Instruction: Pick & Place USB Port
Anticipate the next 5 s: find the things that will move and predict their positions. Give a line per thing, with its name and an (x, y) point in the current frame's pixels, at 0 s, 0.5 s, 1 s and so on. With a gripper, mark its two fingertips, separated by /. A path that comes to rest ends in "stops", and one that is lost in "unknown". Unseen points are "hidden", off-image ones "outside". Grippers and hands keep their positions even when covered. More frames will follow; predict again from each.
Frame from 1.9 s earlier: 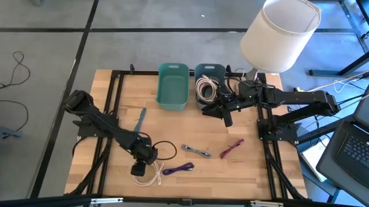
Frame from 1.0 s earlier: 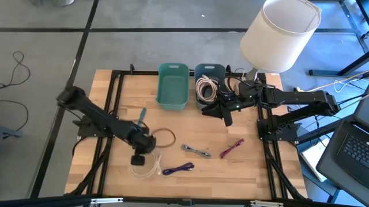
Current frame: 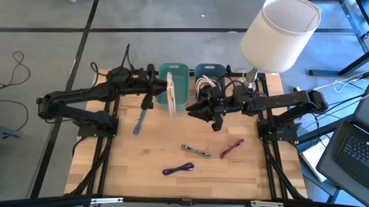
white coiled cable: (171, 95) (176, 97) (176, 95) (187, 88) (199, 81) (210, 74) (209, 78) (208, 83) (210, 85) stops
robot's left gripper: (172, 85)/(172, 86) (177, 88)/(177, 89) (177, 87)/(177, 88) (172, 80)/(171, 89) (156, 77)/(154, 88) (157, 83)/(155, 93) (158, 81)/(157, 91) (158, 81)/(157, 90) (158, 81)/(157, 91) (158, 82)/(157, 91) (154, 101)/(153, 109)
robot's right gripper: (188, 112)/(186, 108) (180, 115)/(176, 105) (169, 111)/(167, 106) (191, 99)/(191, 98) (216, 96)/(217, 95) (207, 87)/(207, 87) (206, 92)/(206, 92) (202, 91)/(202, 91) (201, 93)/(203, 91) (203, 83)/(206, 80) (203, 97)/(205, 92)

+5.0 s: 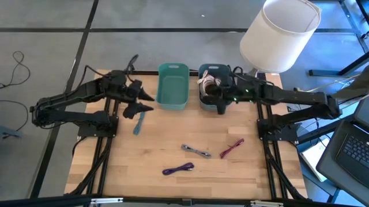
teal bundled cable: (140, 121) (140, 121) (140, 121) (140, 121) (139, 122) (146, 108) (163, 80) (169, 85) (171, 92) (175, 94) (176, 94)
robot's left gripper: (154, 101)/(153, 109) (133, 115)/(135, 122) (130, 122)/(136, 126) (137, 118)/(143, 122) (139, 118)/(143, 121) (149, 108)/(149, 109) (165, 75)/(166, 75) (172, 86)/(172, 86) (173, 91)/(174, 91) (174, 89)/(177, 91) (153, 88)/(155, 92)
robot's right gripper: (203, 97)/(205, 92) (207, 110)/(209, 105) (208, 111)/(210, 105) (208, 111)/(210, 105) (208, 111)/(210, 106) (208, 111)/(210, 106) (208, 107)/(210, 102) (209, 112)/(210, 106) stops

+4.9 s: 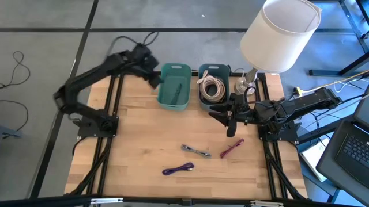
maroon bundled cable: (232, 148) (232, 148) (232, 148) (232, 148) (226, 139) (220, 129) (214, 119) (205, 106) (196, 94) (190, 92) (185, 93)
robot's left gripper: (160, 79)/(163, 82) (132, 107)/(131, 112) (140, 94)/(140, 100) (148, 94)/(148, 100) (149, 94)/(149, 100) (149, 94)/(149, 100) (152, 90)/(153, 96) (178, 85)/(178, 93) (187, 87)/(186, 95) stops
robot's right gripper: (209, 114)/(210, 108) (217, 133)/(218, 128) (241, 151)/(241, 147) (236, 149)/(234, 141) (234, 153)/(232, 146) (233, 149)/(233, 148) (213, 121)/(214, 120) (203, 94)/(203, 92) (193, 95)/(193, 94) (186, 94)/(187, 92) (181, 95)/(181, 94)

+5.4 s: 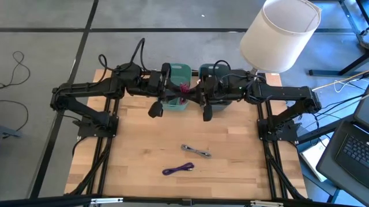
maroon bundled cable: (184, 93) (180, 91) (177, 85) (177, 79) (177, 82) (176, 86) (175, 90) stops
robot's left gripper: (186, 92)/(186, 93) (186, 93)/(186, 94) (174, 88)/(174, 89) (178, 74)/(179, 74) (177, 80)/(177, 81) (176, 83)/(176, 83) (177, 88)/(177, 88) (177, 88)/(178, 88) (176, 85)/(180, 86) (166, 78)/(169, 81) (142, 84)/(142, 89)
robot's right gripper: (181, 94)/(181, 93) (183, 97)/(184, 86) (221, 100)/(225, 90) (229, 108)/(233, 101) (229, 107)/(233, 100) (229, 105)/(233, 98) (229, 108)/(233, 100) (229, 108)/(233, 101) (229, 108)/(233, 101) (229, 108)/(233, 101) (211, 144)/(211, 136)

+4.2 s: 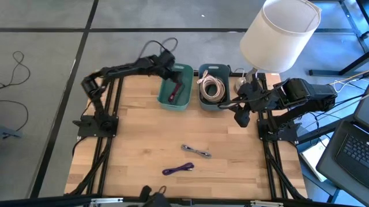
gray bundled cable: (196, 151) (196, 151) (196, 151) (196, 151) (196, 151) (196, 149) (198, 143) (208, 109) (199, 78) (185, 81) (182, 82)
robot's left gripper: (173, 77)/(178, 78) (158, 89)/(159, 93) (137, 81)/(137, 87) (140, 82)/(140, 88) (142, 82)/(141, 88) (142, 82)/(142, 88) (142, 83)/(142, 89) (143, 82)/(142, 88) (167, 75)/(164, 84) (187, 77)/(183, 85) (186, 84)/(185, 85)
robot's right gripper: (229, 108)/(233, 101) (226, 114)/(230, 106) (201, 149)/(202, 142) (199, 152)/(200, 145) (198, 154)/(199, 147) (197, 152)/(198, 148) (198, 145)/(199, 145) (208, 114)/(208, 113) (198, 81)/(198, 80) (185, 85)/(185, 84) (182, 86)/(183, 85)

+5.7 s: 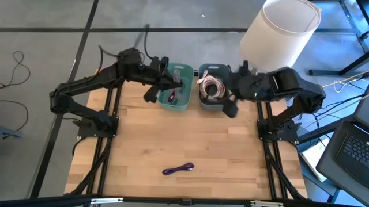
gray bundled cable: (177, 84) (178, 74) (177, 80) (177, 88) (178, 90) stops
robot's left gripper: (181, 84)/(181, 85) (180, 70)/(180, 70) (180, 81)/(181, 82) (179, 88)/(179, 88) (180, 88)/(182, 89) (176, 82)/(179, 84) (157, 101)/(158, 104) (168, 142)/(167, 147) (177, 164)/(177, 169) (180, 165)/(181, 170) (177, 168)/(178, 173)
robot's right gripper: (214, 97)/(220, 83) (223, 107)/(230, 94) stops

